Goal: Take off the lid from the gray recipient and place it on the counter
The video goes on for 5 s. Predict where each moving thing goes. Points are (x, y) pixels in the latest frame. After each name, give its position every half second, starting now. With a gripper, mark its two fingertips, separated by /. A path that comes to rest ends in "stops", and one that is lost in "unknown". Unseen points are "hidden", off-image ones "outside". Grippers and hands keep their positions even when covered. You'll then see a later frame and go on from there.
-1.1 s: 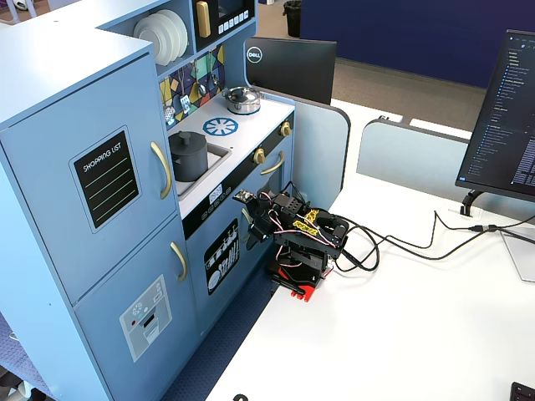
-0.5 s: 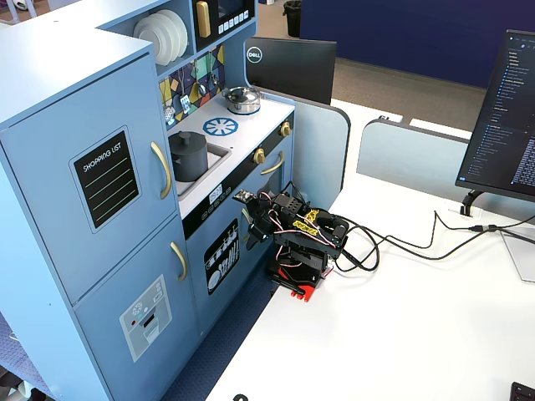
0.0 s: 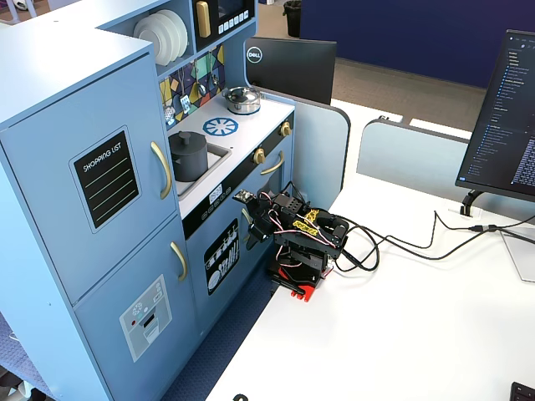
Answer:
gray pot lid: (187, 142) (187, 142) (187, 142) (187, 142) (187, 142) (187, 142) (187, 142) (187, 142) (197, 138) (214, 132) (230, 125)
black robot gripper: (247, 249)/(250, 246) (247, 233)/(250, 231) (239, 206)/(242, 204) (219, 162)/(221, 160) (195, 145)/(206, 136) (182, 145)/(195, 134) (176, 146)/(188, 136) (175, 145)/(184, 137) (187, 139)/(193, 134) (206, 131)/(211, 127) (224, 124)/(229, 121)

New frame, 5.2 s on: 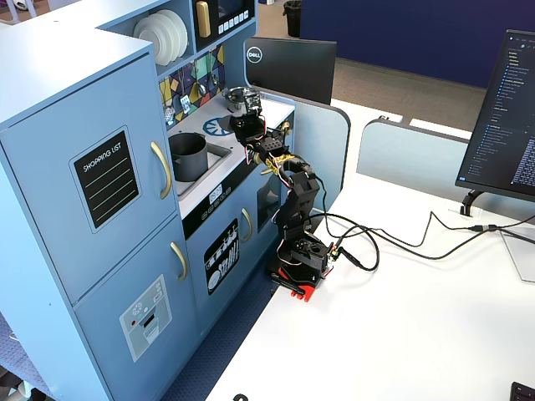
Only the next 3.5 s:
gray pot lid: (236, 123) (236, 130) (236, 136) stops
black robot gripper: (230, 121)/(235, 119) (229, 128)/(234, 125) (229, 134)/(235, 130) (226, 130)/(241, 124) (226, 148)/(237, 145) (231, 206)/(234, 203) (239, 222)/(241, 219) (246, 237)/(248, 235)

